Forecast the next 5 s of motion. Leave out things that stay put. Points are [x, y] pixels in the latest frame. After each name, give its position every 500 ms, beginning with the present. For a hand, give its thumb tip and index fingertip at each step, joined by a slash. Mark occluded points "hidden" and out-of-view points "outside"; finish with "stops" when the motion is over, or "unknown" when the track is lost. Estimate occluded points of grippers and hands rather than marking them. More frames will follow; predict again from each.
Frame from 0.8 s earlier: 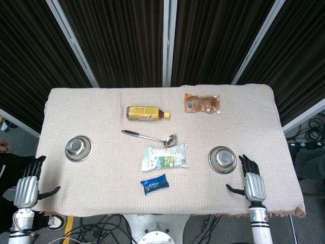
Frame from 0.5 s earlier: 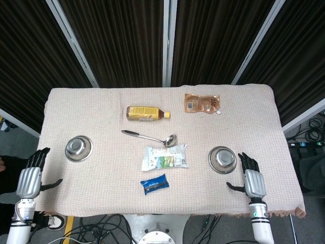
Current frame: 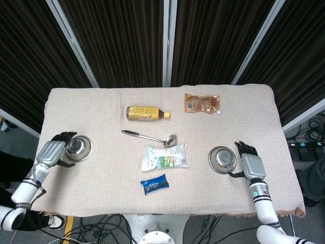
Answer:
steel bowl: [79, 148] [80, 150] [81, 149] [84, 132] [107, 130] [122, 128] [125, 126] [109, 128] [75, 136] [77, 148] [85, 150]
steel bowl: [222, 160] [222, 160] [223, 158] [224, 144] [183, 133] [151, 127] [138, 127] [148, 125] [185, 135] [218, 155] [224, 160]
left robot hand: [75, 164]/[77, 133] [79, 162]/[82, 136] [83, 159]/[86, 137] [88, 145]/[87, 119] [111, 145]/[109, 115] [126, 144]/[122, 111] [128, 142]/[124, 109] [114, 143]/[109, 111] [79, 148]/[75, 122] [78, 159]/[81, 135] [77, 167]/[78, 137]
right robot hand: [228, 173]/[235, 142] [223, 172]/[227, 143] [219, 170]/[222, 142] [219, 155]/[226, 131] [182, 144]/[186, 120] [153, 139]/[153, 114] [141, 136]/[139, 114] [150, 135]/[150, 111] [184, 148]/[189, 121] [214, 167]/[222, 142] [224, 175]/[234, 146]

